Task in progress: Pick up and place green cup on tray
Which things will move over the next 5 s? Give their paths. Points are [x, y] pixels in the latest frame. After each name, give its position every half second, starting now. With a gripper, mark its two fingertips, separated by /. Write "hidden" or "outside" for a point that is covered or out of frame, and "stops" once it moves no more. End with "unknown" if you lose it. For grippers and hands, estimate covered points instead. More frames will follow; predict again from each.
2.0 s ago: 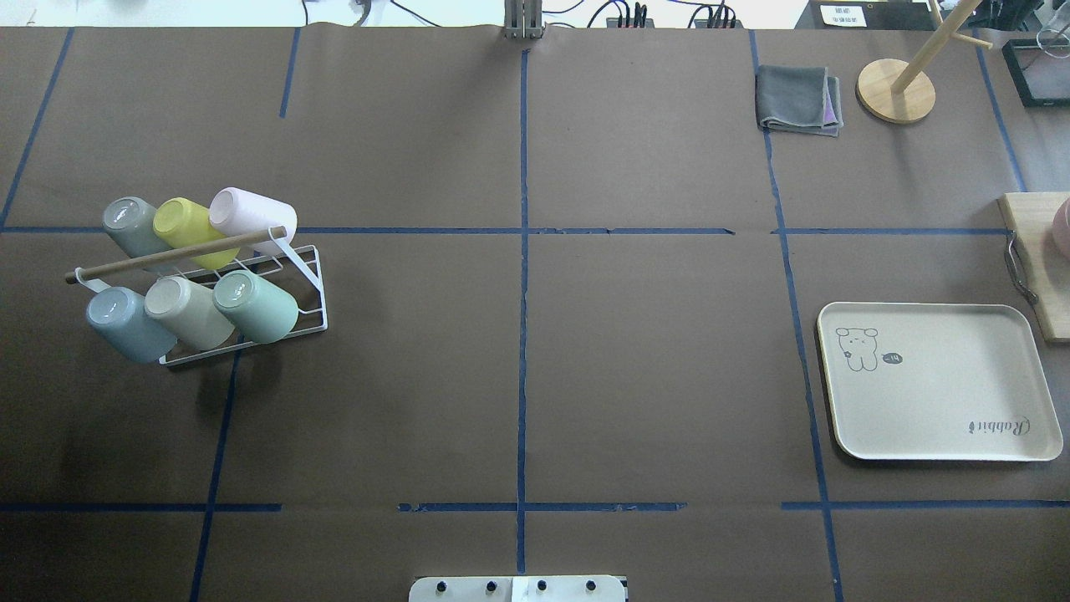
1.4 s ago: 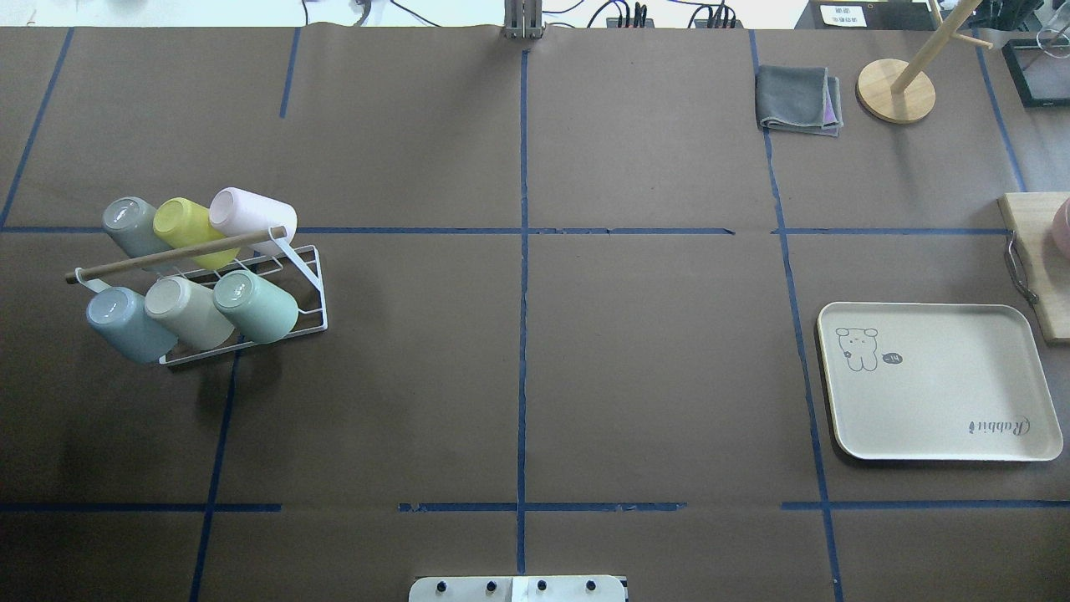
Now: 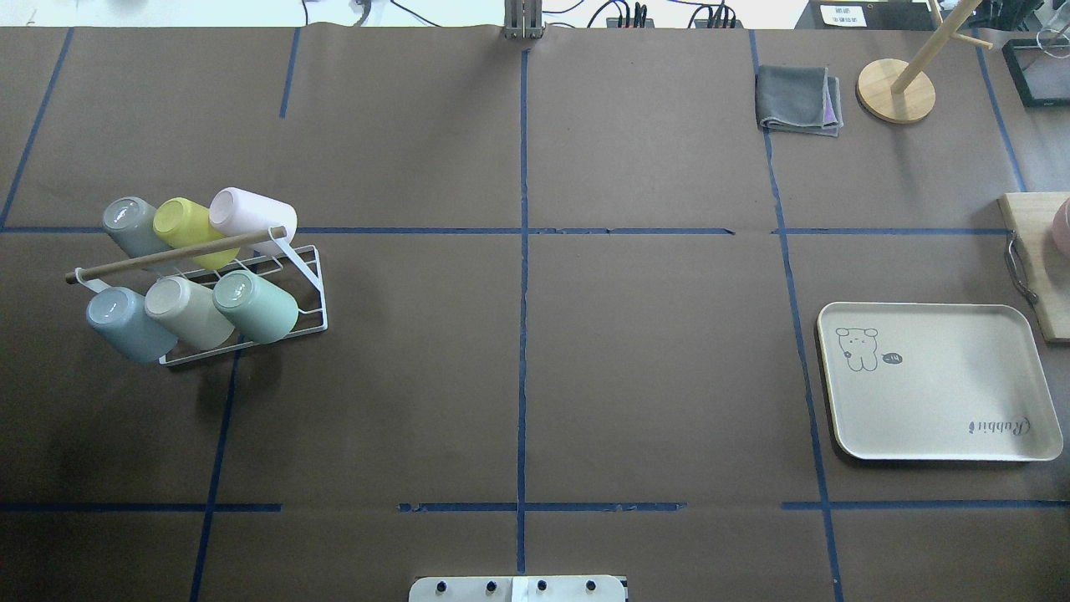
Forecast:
cream rabbit tray: [938, 381] [938, 381] [938, 381] [938, 381] [940, 381] [937, 388] [890, 385] [777, 352] [665, 322] [579, 334] [524, 346]
robot's right gripper: outside [1056, 338]/outside [1026, 361]/outside [1025, 368]/[1060, 367] [1027, 374]/[1053, 373] [1046, 384]/[1050, 384] [1012, 366]/[1015, 365] [907, 322]/[910, 322] [769, 312]/[772, 313] [662, 322]/[665, 322] [635, 343]/[638, 343]

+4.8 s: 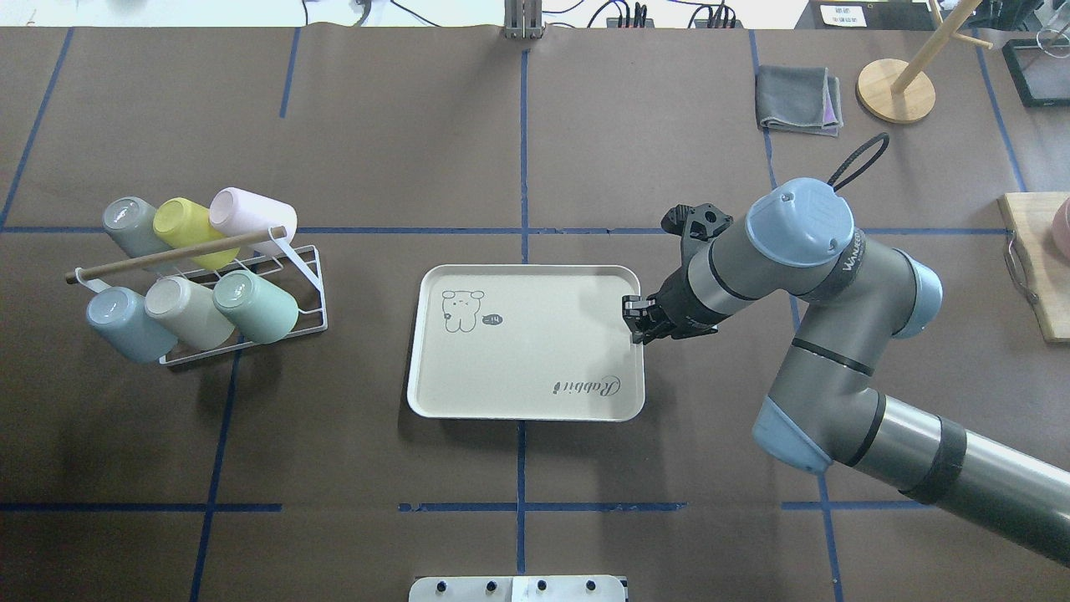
robot's left gripper: outside outside outside outside outside [69, 171]/[122, 213] [174, 185]/[223, 238] [252, 206]/[289, 278] [266, 206]/[255, 284] [287, 241]/[240, 303] [301, 248]/[236, 294]
robot's right gripper: [639, 337]/[642, 337] [633, 349]/[636, 350] [626, 335]/[660, 341] [706, 274]/[764, 293] [788, 260]/[846, 278] [831, 261]/[889, 279] [896, 252]/[955, 268] [943, 258]/[1003, 273] [969, 263]/[1031, 277] [981, 264]/[1043, 279] [986, 267]/[1048, 283]

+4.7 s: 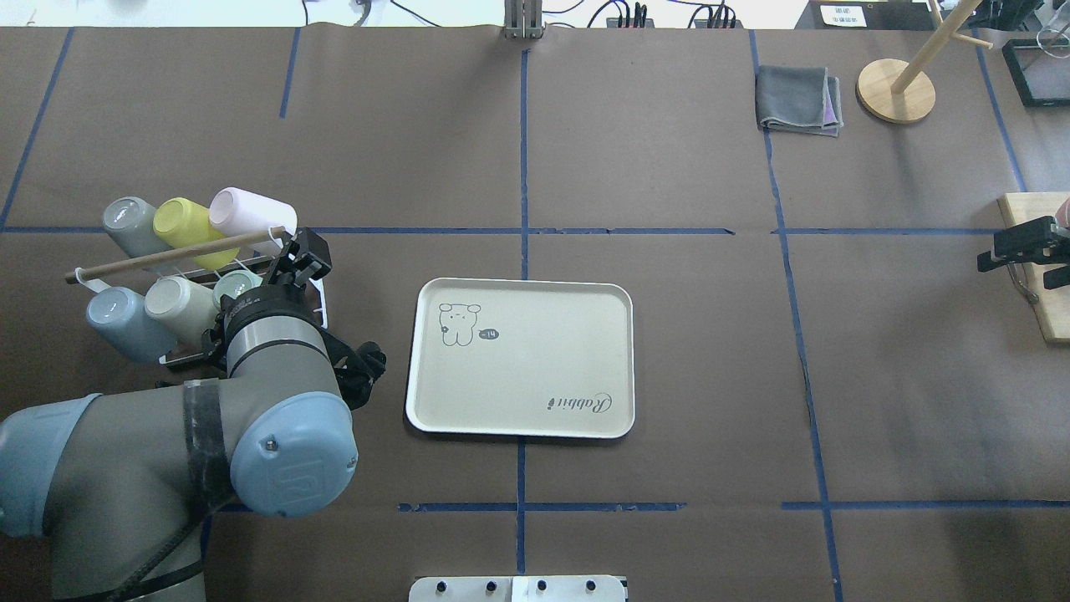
green cup: [256, 306] [256, 306] [256, 306] [256, 306] [256, 306] [256, 306] [254, 306] [252, 304] [247, 293] [229, 273] [197, 261]
robot's left gripper: [288, 241]/[234, 298] [307, 254]/[241, 296] [305, 274]/[238, 311] [299, 287]/[233, 320] [296, 288]/[231, 320] [289, 283]/[224, 315] [282, 279]/[219, 312] [281, 280]/[221, 311] [275, 271]/[226, 297] [263, 251]/[214, 279] [225, 238]/[175, 269]

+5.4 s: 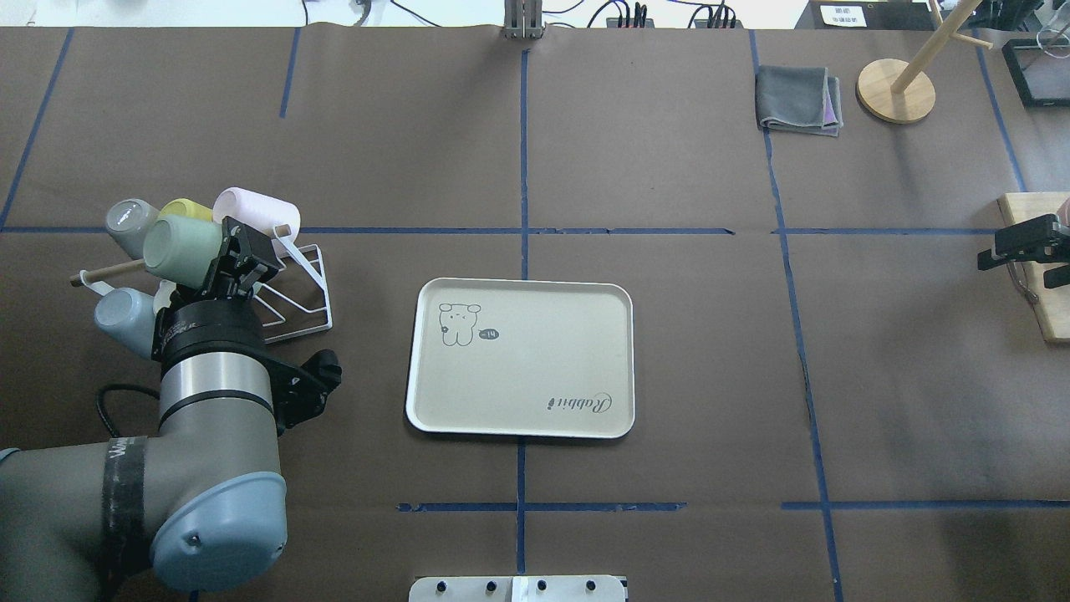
green cup: [189, 252] [285, 257] [382, 258] [428, 268] [460, 276] [478, 287] [499, 297] [519, 310] [524, 326] [530, 322] [536, 313]
robot's left gripper: [230, 223]/[190, 264] [292, 221]/[295, 276] [363, 230]/[398, 277] [407, 250]/[456, 281] [437, 264]/[490, 285] [458, 276]/[504, 292] [481, 285]/[527, 302] [499, 299]/[546, 316] [505, 316]/[551, 335] [502, 318]/[554, 339] [506, 320]/[561, 343]

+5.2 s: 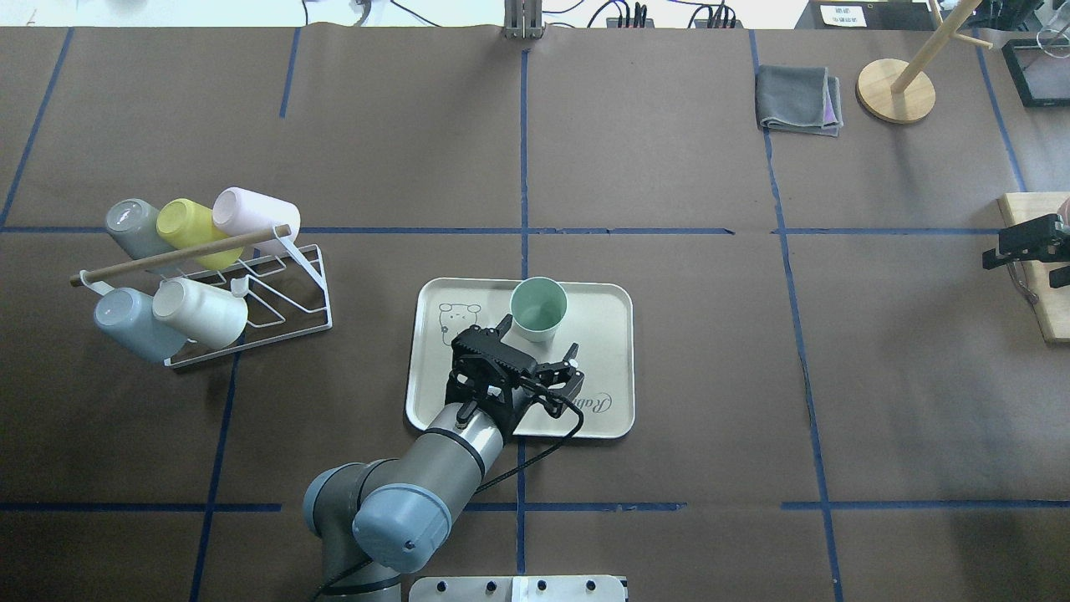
robot's left gripper: [512, 318]/[572, 345] [530, 287]/[595, 322] [486, 181]/[565, 221] [387, 82]/[470, 120] [255, 45]/[338, 74] [64, 67]/[148, 80] outside outside outside outside outside
robot's right gripper: [988, 262]/[1052, 279] [988, 262]/[1051, 278] [1006, 252]/[1068, 269] [1056, 224]/outside outside outside outside outside outside stops

